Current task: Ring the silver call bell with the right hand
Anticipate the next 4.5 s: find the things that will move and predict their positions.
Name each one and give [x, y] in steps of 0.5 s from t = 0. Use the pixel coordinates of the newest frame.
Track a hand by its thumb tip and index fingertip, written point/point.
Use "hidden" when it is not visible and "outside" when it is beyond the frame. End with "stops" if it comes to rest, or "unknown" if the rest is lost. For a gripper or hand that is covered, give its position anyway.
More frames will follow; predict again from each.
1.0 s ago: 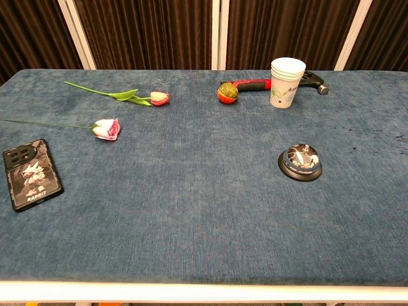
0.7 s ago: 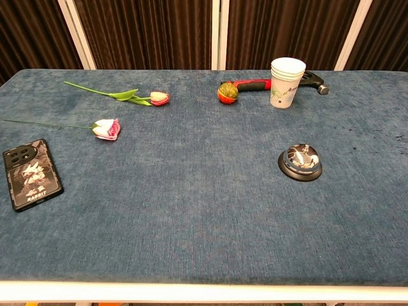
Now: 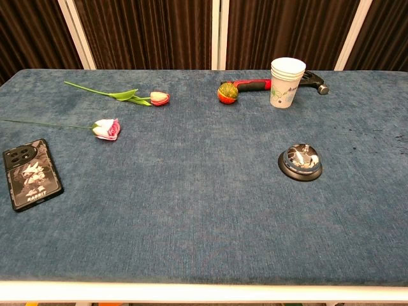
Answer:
right five-fingered robot hand: outside [407, 106]/[390, 82] [390, 153]/[349, 129] [357, 157]/[319, 136] [344, 162]/[308, 141] [341, 167]/[304, 142] [341, 161]/[305, 140] [344, 154]/[308, 131] [361, 128]/[325, 102] outside

